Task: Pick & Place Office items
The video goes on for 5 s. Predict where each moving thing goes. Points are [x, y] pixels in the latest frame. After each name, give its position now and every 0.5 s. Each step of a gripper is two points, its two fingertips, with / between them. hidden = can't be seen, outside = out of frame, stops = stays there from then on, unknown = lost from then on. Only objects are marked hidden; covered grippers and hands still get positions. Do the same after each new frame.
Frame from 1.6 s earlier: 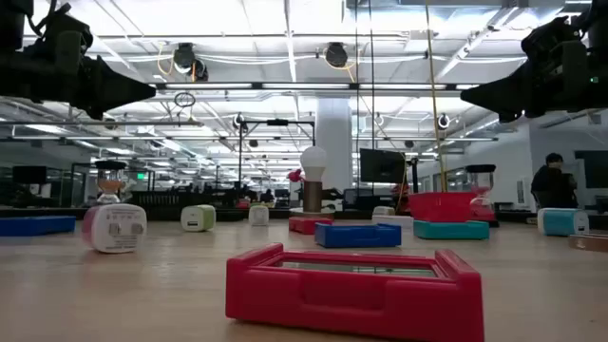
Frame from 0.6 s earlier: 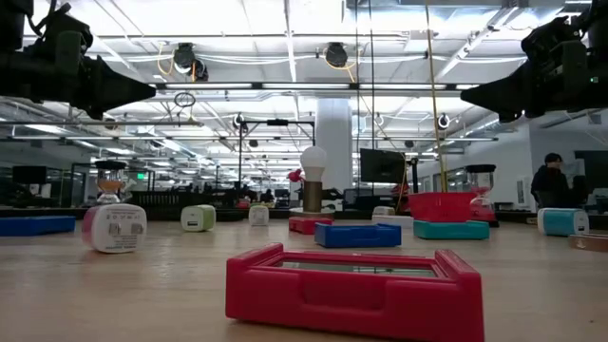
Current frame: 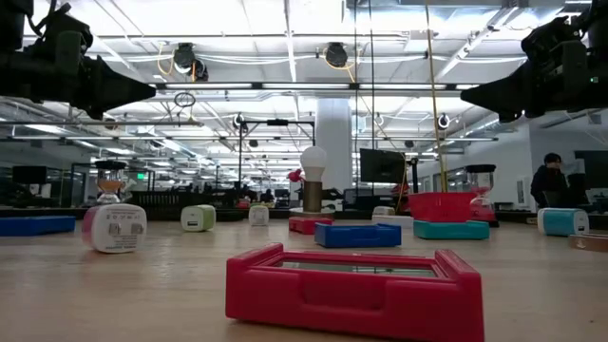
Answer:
robot's left gripper: [156, 92]/[156, 91] [156, 92]/[156, 91] [156, 92]/[156, 91] [156, 92]/[156, 91] [156, 92]/[156, 91] [157, 84]/[157, 83] [158, 96]/[158, 96] [162, 108]/[162, 106] [166, 101]/[166, 100] [168, 97]/[167, 96] [168, 90]/[168, 89]
robot's right gripper: [464, 121]/[464, 121] [464, 121]/[464, 121] [464, 121]/[464, 121] [464, 121]/[464, 121] [463, 119]/[463, 119] [473, 32]/[473, 32] [418, 88]/[418, 88] [376, 106]/[376, 106] [374, 123]/[374, 123] [384, 146]/[384, 146] [385, 128]/[385, 128]

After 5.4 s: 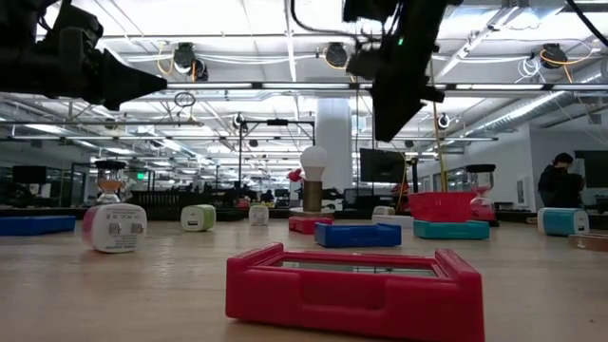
flat white box: [392, 222] [392, 222] [392, 222] [392, 222] [398, 222] [399, 192] [416, 154] [425, 169] hidden hidden hidden
robot's right gripper: [380, 148]/[387, 148] [381, 183]/[403, 179] [385, 203]/[409, 200] [378, 208]/[400, 208] [390, 226]/[408, 225] [387, 190]/[399, 192] [412, 151]/[426, 155] [425, 188]/[440, 188] [423, 204]/[437, 204] [425, 205]/[443, 205] [422, 175]/[434, 175]

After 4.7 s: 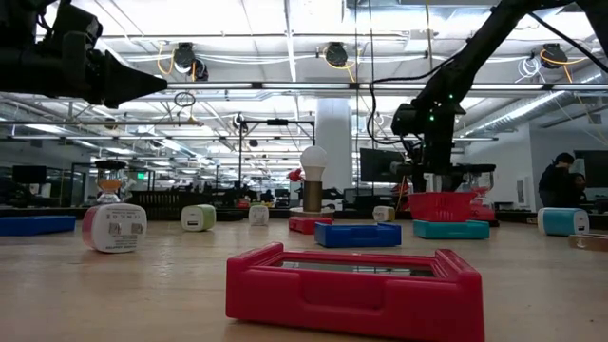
robot's left gripper: [169, 84]/[168, 83] [169, 84]/[168, 83] [169, 77]/[169, 76] [174, 93]/[174, 93] [215, 111]/[215, 111] [209, 96]/[211, 96] [138, 120]/[149, 121] [118, 135]/[135, 137] [117, 137]/[133, 138] [112, 143]/[130, 145] [98, 163]/[116, 168]
robot's right gripper: [424, 204]/[443, 204] [419, 153]/[423, 153] [386, 117]/[387, 118] [380, 78]/[380, 78] [380, 80]/[380, 80] [381, 76]/[381, 76] [372, 78]/[372, 78] [370, 73]/[370, 73] stops

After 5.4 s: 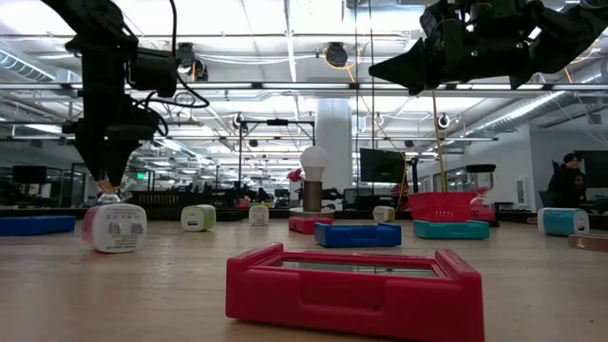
hourglass with orange sand: [108, 193] [125, 161] [176, 152] [177, 174] [176, 183] [177, 184] [172, 193] stops
robot's left gripper: [98, 181]/[112, 186] [117, 151]/[130, 151] [166, 147]/[180, 149] [170, 168]/[183, 171] [168, 176]/[181, 179] [169, 176]/[182, 179] [165, 187]/[179, 189] [167, 186]/[180, 189] [161, 182]/[179, 188] [163, 151]/[180, 154] [231, 100]/[231, 99]

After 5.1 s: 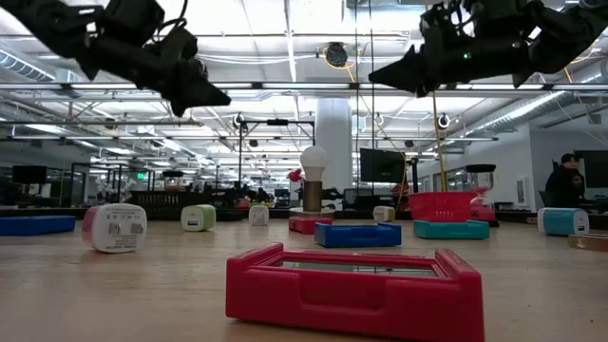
blue and white USB charger: [562, 222] [562, 222] [562, 222] [562, 222] [562, 222] [563, 222] [554, 179] [542, 83] hidden hidden hidden
robot's right gripper: [369, 74]/[369, 74] [377, 95]/[377, 95] [463, 112]/[463, 112] [525, 142]/[538, 143] [540, 194]/[566, 192] [551, 226]/[568, 222] [552, 201]/[562, 201] [521, 77]/[527, 86] outside outside outside

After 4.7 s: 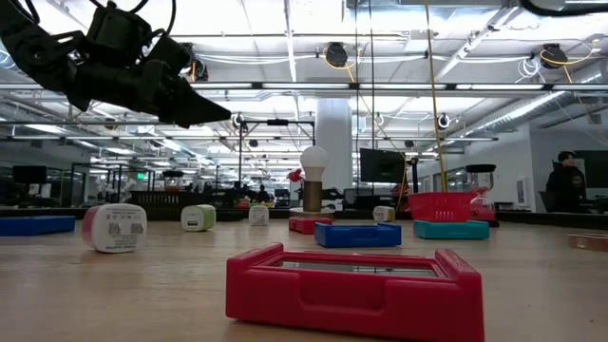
robot's right gripper: outside outside outside outside outside outside [602, 65]/[601, 66] [421, 89]/[421, 89] [383, 107]/[382, 107] [354, 140]/[355, 144] [308, 183]/[327, 188]

